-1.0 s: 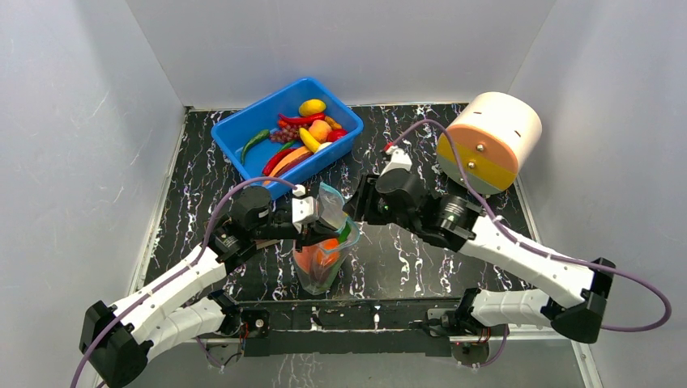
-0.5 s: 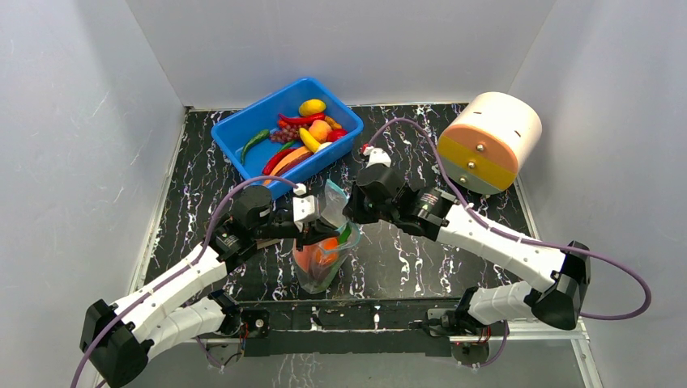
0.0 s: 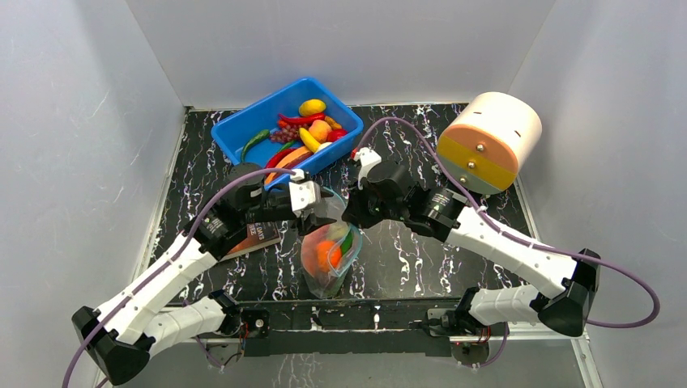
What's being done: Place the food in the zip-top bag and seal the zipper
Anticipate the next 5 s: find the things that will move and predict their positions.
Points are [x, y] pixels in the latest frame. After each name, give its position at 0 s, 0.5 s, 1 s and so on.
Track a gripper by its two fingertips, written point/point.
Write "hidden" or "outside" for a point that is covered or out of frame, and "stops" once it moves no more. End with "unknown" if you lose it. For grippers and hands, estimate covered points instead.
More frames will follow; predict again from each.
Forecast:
clear zip-top bag with toy food: [330, 248] [341, 255] [350, 260] [352, 250] [346, 239] [343, 236] [344, 236] [344, 237] [349, 233] [363, 219] [378, 209]
robot's left gripper: [335, 198]/[338, 218] [334, 204]/[336, 226] [337, 221]/[337, 221] [327, 208]/[327, 208] [316, 199]/[316, 199] [313, 196]/[313, 196] [311, 197]/[311, 197] [310, 194]/[311, 196] [287, 169]/[307, 193] [278, 169]/[303, 187] [266, 171]/[295, 179]
robot's right gripper: [344, 217]/[344, 216] [344, 225]/[344, 225] [341, 229]/[341, 229] [344, 222]/[344, 221] [360, 223]/[360, 223] [369, 222]/[369, 222] [382, 223]/[382, 222] [382, 231]/[382, 231] [391, 216]/[391, 216] [398, 196]/[423, 194] [398, 178]/[429, 176]

